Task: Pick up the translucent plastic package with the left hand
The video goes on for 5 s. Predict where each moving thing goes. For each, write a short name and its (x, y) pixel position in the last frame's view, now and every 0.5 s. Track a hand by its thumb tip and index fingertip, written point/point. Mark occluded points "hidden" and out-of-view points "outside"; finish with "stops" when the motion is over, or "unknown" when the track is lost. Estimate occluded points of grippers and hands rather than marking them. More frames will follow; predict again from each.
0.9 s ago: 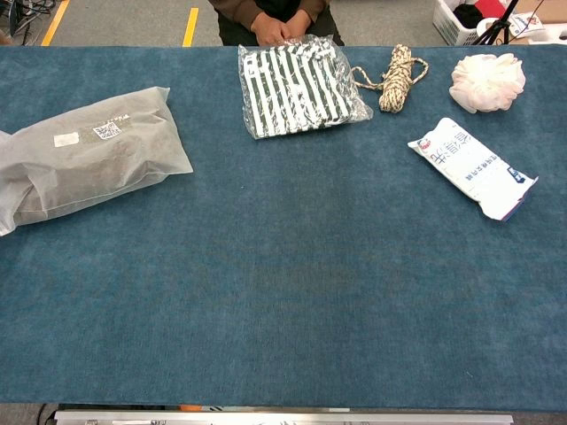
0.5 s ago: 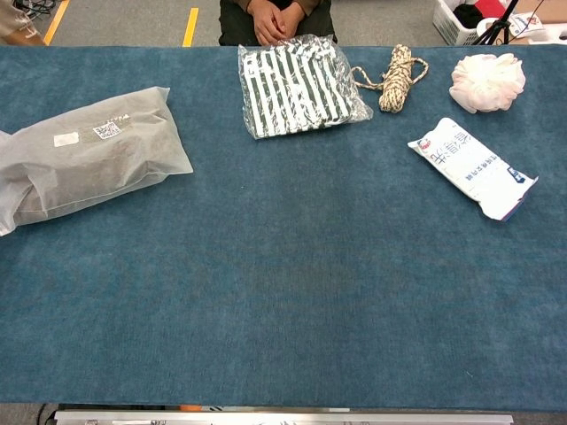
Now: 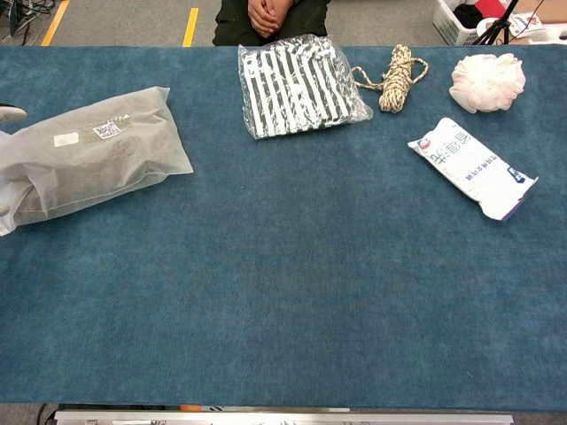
translucent plastic package: (92, 155) (92, 155) (88, 153) (74, 148) (74, 147) (75, 147) (79, 145) (80, 134) (97, 101) (143, 84) (179, 82)
left robot hand: (7, 210)/(25, 114) (72, 227)/(98, 147) (89, 222)/(109, 153) (79, 197)/(74, 134) (72, 200)/(72, 127) (68, 198)/(70, 125) (71, 179)/(68, 126) (79, 151)/(70, 105) (99, 115)/(88, 55) (143, 100)/(133, 26) (183, 95)/(170, 15)
right robot hand: outside outside outside outside outside outside outside outside outside (385, 89)/(403, 0) (334, 92)/(339, 0)
human hand on the left: (273, 13)/(276, 22) (270, 22)/(276, 28) (280, 35)/(276, 42) (282, 35)/(278, 42) (281, 37)/(276, 43) (273, 35)/(269, 40) (276, 9)/(274, 16) (269, 5)/(273, 12) (268, 10)/(276, 17) outside outside
human hand on the right: (269, 11)/(268, 27) (270, 20)/(270, 35) (278, 30)/(278, 39) (280, 29)/(280, 38) (280, 31)/(280, 39) (274, 31)/(275, 38) (264, 16)/(264, 25) (264, 10)/(266, 18) (264, 17)/(268, 26) outside outside

